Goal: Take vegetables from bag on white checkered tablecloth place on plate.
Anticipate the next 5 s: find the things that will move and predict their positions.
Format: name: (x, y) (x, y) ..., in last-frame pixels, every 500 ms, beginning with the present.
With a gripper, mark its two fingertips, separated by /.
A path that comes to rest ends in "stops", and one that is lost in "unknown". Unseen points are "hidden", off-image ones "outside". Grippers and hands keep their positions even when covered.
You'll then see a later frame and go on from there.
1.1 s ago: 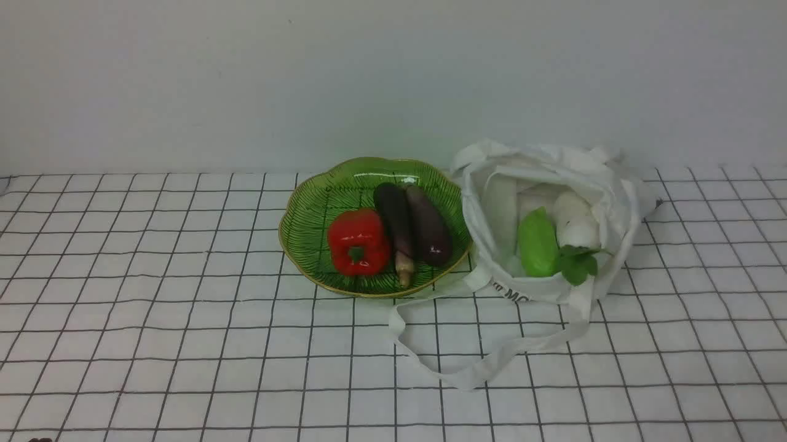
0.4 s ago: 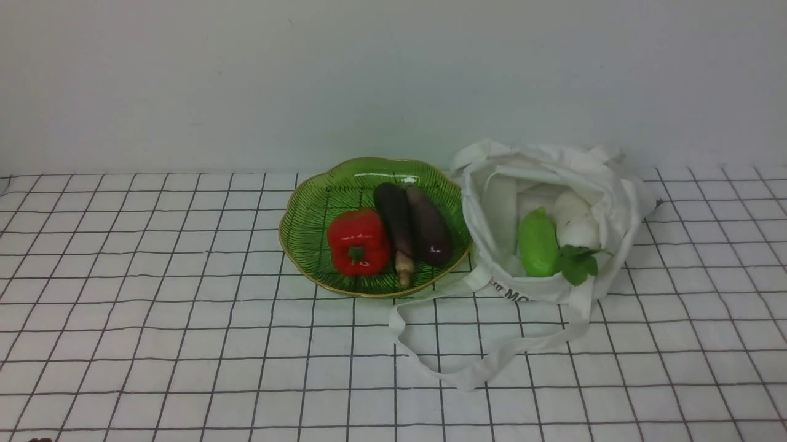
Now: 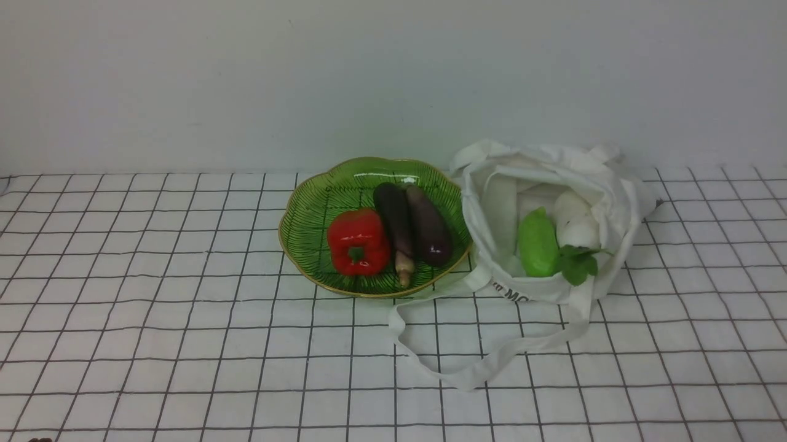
light green cucumber: (539, 243) (539, 243) (539, 243) (539, 243) (539, 243) (539, 243) (542, 244) (546, 219) (529, 204) (401, 204) (407, 226)
robot's right gripper: outside outside outside outside (623, 291)/(625, 291) (518, 255)/(550, 249) (511, 261)/(558, 255) (526, 238)/(558, 232) (484, 214)/(518, 209) (378, 231)/(407, 217) (368, 228)/(418, 205)

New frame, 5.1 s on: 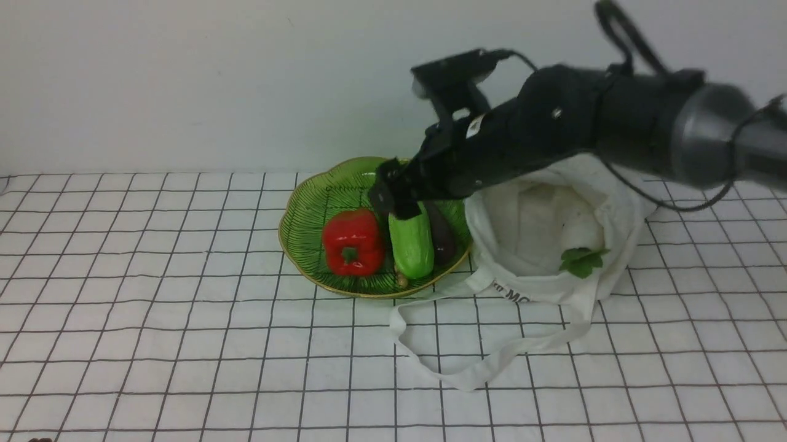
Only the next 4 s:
robot's right gripper: (376, 201)/(427, 178) (675, 78)/(696, 65) outside outside outside outside outside stops

